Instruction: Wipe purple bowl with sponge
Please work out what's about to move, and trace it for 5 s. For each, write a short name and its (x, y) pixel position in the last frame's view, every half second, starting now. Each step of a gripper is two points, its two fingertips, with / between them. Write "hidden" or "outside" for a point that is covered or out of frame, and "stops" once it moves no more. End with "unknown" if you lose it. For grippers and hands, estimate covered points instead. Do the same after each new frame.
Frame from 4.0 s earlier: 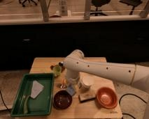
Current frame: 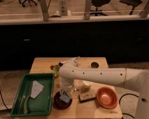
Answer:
blue sponge: (65, 97) (60, 96) (57, 100) (62, 101) (63, 100) (59, 99) (57, 104) (64, 104) (62, 98) (59, 103) (63, 105)
robot's right gripper: (65, 97)/(64, 97) (60, 96)/(59, 96) (57, 100)/(56, 100) (62, 105)/(61, 105) (64, 99)/(63, 99) (56, 98)/(55, 98) (55, 105)/(54, 105) (63, 105)/(62, 105) (61, 99)/(60, 99) (55, 104)/(54, 104) (62, 107)/(61, 107)

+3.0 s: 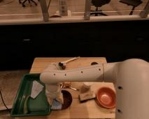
blue sponge: (57, 104) (64, 104) (62, 98) (59, 103) (63, 105) (65, 100) (59, 98) (59, 101) stops
robot's right gripper: (55, 105)/(54, 105) (63, 105)/(62, 105) (61, 99)/(60, 99) (55, 104)/(54, 104) (62, 107)/(61, 107) (64, 100)/(63, 100) (58, 99)/(57, 99) (58, 102)/(57, 102) stops

